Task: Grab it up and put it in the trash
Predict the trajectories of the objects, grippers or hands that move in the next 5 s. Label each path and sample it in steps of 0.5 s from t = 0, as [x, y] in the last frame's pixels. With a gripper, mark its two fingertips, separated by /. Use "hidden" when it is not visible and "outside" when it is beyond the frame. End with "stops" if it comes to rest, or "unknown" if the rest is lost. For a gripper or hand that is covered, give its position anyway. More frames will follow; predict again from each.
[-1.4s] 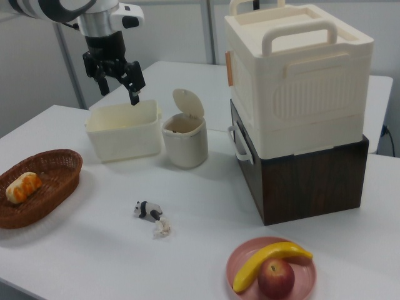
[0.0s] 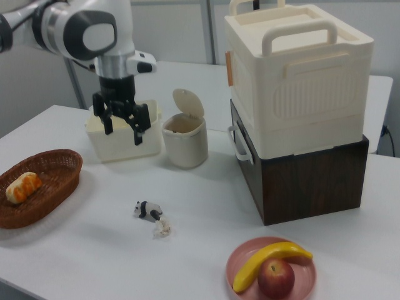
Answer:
crumpled white paper ball: [162, 227] [162, 227] [162, 227] [162, 227] [162, 227] [163, 227] [164, 227] [171, 190] [179, 148] [179, 137] [180, 127]
gripper: [138, 143]/[111, 134] [164, 163]/[129, 172] [173, 189]/[143, 202] [170, 201]/[141, 213] [171, 210]/[142, 222] [174, 218]/[145, 230] [166, 226]/[160, 229] [178, 197]/[173, 199] [181, 144]/[176, 146] [179, 129]/[175, 129] [186, 113]/[182, 113]

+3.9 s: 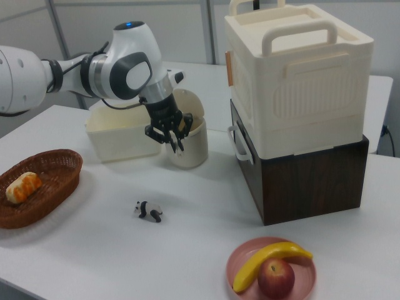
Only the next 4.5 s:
crumpled white paper ball: [179, 150] [179, 139] [180, 129] [181, 118] hidden hidden hidden hidden hidden hidden
gripper: [182, 149]/[176, 151] [179, 130]/[174, 130] [186, 114]/[182, 114] [186, 117]/[177, 117] [191, 114]/[167, 115] [183, 119]/[158, 118] [157, 116]/[132, 112] [151, 115]/[127, 108] [138, 111]/[114, 104] [135, 113]/[109, 107]

